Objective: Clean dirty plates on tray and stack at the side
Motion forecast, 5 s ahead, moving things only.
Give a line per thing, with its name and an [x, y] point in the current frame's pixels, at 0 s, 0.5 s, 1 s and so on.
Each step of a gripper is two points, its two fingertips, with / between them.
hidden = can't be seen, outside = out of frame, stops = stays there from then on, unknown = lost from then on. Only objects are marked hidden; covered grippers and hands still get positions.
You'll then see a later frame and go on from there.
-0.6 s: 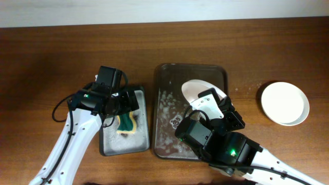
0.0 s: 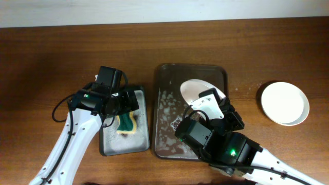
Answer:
pale pink plate: [204, 96] [203, 93] [203, 90] [202, 88] [231, 93] [262, 100] [287, 104] stops
robot's right gripper: [227, 99]/[227, 99] [228, 97]/[228, 97] [228, 95]/[228, 95] [224, 91]/[224, 91] [256, 94]/[256, 94] [302, 110]/[302, 111] [259, 90]/[271, 97] [227, 116]/[234, 117] [226, 107]/[227, 107] [225, 97]/[233, 97] [224, 106]/[232, 105]

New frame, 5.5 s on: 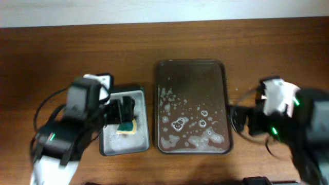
robot's left gripper: [106, 104]/[134, 102] [98, 110]/[127, 110] [98, 110]/[127, 110] [98, 110]/[127, 110] [98, 110]/[127, 110] [71, 106]/[102, 103] [91, 115]/[118, 117] [94, 117]/[119, 118] stops
robot's right gripper: [227, 107]/[253, 101] [234, 126]/[264, 115] [224, 126]/[251, 117] [217, 117]/[242, 110] stops

